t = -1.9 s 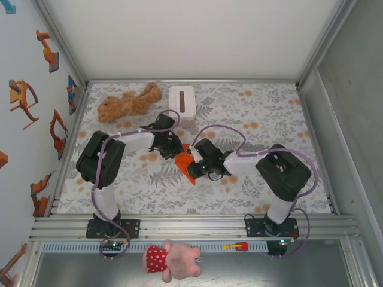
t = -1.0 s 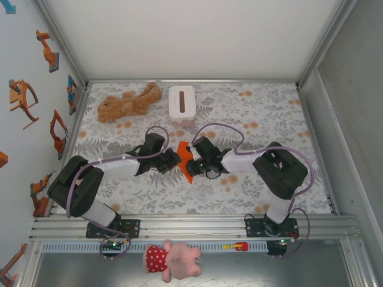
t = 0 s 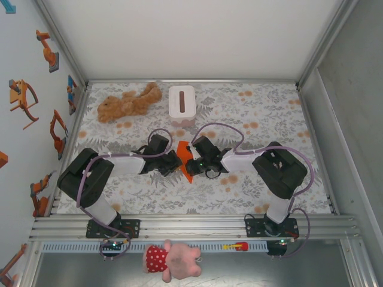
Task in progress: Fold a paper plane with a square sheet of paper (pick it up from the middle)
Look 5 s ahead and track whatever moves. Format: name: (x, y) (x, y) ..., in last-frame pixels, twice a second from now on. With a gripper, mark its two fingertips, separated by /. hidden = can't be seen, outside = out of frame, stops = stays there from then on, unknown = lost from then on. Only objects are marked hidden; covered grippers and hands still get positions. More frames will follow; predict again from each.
orange folded paper: (186, 159) (187, 158) (189, 158) (189, 157) (189, 157) (189, 157) (190, 157) stops
robot's right gripper: (187, 169)/(187, 169) (187, 169)/(187, 169) (191, 163)/(197, 162) (189, 167)/(190, 167) (187, 172)/(187, 172) (187, 173)/(187, 173) (187, 174)/(187, 174) (187, 174)/(187, 174) (195, 183)/(195, 183) (192, 171)/(192, 171) (190, 171)/(190, 171)

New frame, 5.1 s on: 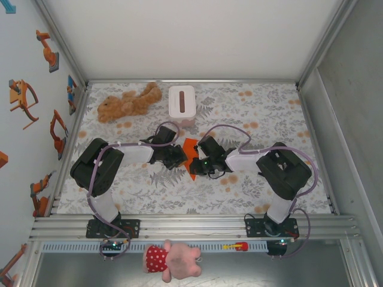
robot's left gripper: (186, 162)/(187, 161) (188, 157)/(189, 156) (186, 157)/(187, 156) (184, 155)/(185, 155) (178, 147)/(179, 146) (187, 158)/(188, 157) (188, 158)/(189, 157) (189, 164)/(190, 164) (190, 161)/(190, 161) (189, 165)/(189, 165) (188, 166)/(189, 166)
robot's right gripper: (190, 171)/(190, 171) (191, 172)/(191, 172) (191, 172)/(191, 172) (193, 172)/(194, 172) (197, 174)/(197, 174) (197, 175)/(197, 175) (194, 171)/(194, 171) (193, 172)/(193, 172) (193, 172)/(193, 172) (192, 172)/(192, 172) (194, 174)/(194, 174)

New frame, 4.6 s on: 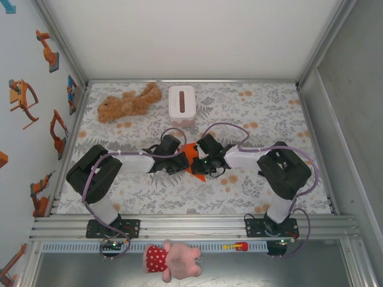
robot's left gripper: (188, 166)/(189, 166) (188, 166)/(189, 166) (189, 167)/(189, 166) (188, 161)/(191, 160) (175, 168)/(182, 163) (176, 166)/(183, 161) (176, 166)/(184, 160) (176, 166)/(185, 160) (180, 166)/(188, 160) (186, 167)/(193, 161) (189, 164)/(194, 161)
robot's right gripper: (192, 171)/(192, 171) (196, 176)/(196, 176) (205, 182)/(205, 182) (202, 171)/(203, 171) (194, 164)/(197, 164) (195, 162)/(199, 162) (195, 161)/(200, 161) (194, 162)/(195, 162) (197, 161)/(197, 161) stops

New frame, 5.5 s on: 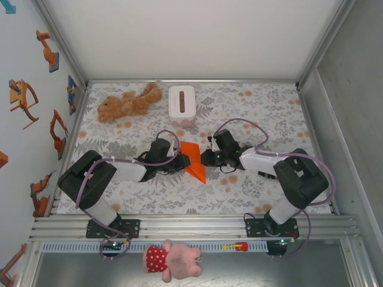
orange folded paper: (192, 160) (191, 157) (191, 154) (190, 154) (190, 152) (189, 152) (189, 152) (187, 152) (185, 153) (184, 155) (184, 156)
robot's left gripper: (190, 163)/(192, 163) (189, 158)/(190, 157) (189, 155)/(190, 154) (186, 155)/(189, 153) (188, 153)/(189, 152) (188, 152)/(189, 152) (189, 152)/(190, 151) (183, 151)/(187, 148) (172, 156)/(177, 151) (176, 162)/(180, 158) (176, 164)/(180, 161)
robot's right gripper: (201, 160)/(204, 160) (207, 153)/(217, 152) (198, 164)/(203, 162) (198, 164)/(202, 162) (196, 164)/(202, 161) (193, 166)/(199, 163) (193, 166)/(199, 163) (195, 165)/(198, 163) (195, 166)/(195, 165) (192, 167)/(192, 167) (191, 170)/(191, 170)

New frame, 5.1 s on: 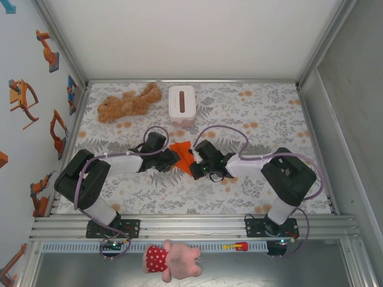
robot's left gripper: (177, 163)/(180, 160) (181, 161)/(186, 157) (185, 163)/(191, 159) (187, 160)/(194, 156) (185, 160)/(193, 156) (185, 160)/(191, 156) (185, 160)/(191, 156) (185, 160)/(191, 156) (185, 160)/(191, 156) (183, 159)/(191, 155) (184, 148)/(188, 146)
robot's right gripper: (191, 169)/(191, 169) (195, 169)/(195, 169) (195, 167)/(195, 167) (195, 167)/(195, 167) (194, 168)/(197, 168) (197, 165)/(202, 165) (195, 167)/(198, 168) stops

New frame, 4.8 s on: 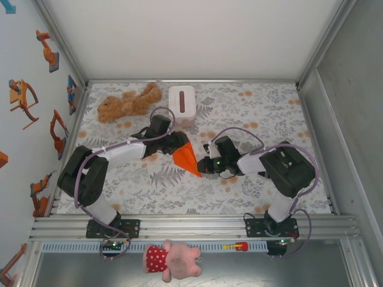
robot's left gripper: (181, 146)/(188, 142) (187, 151)/(190, 149) (188, 153)/(190, 152) (192, 153)/(193, 152) stops
robot's right gripper: (195, 168)/(195, 168) (195, 168)/(195, 168) (196, 167)/(196, 167) (196, 167)/(196, 167) (195, 167)/(196, 167) (198, 162)/(202, 163) (194, 165)/(196, 165) (194, 168)/(196, 169) stops

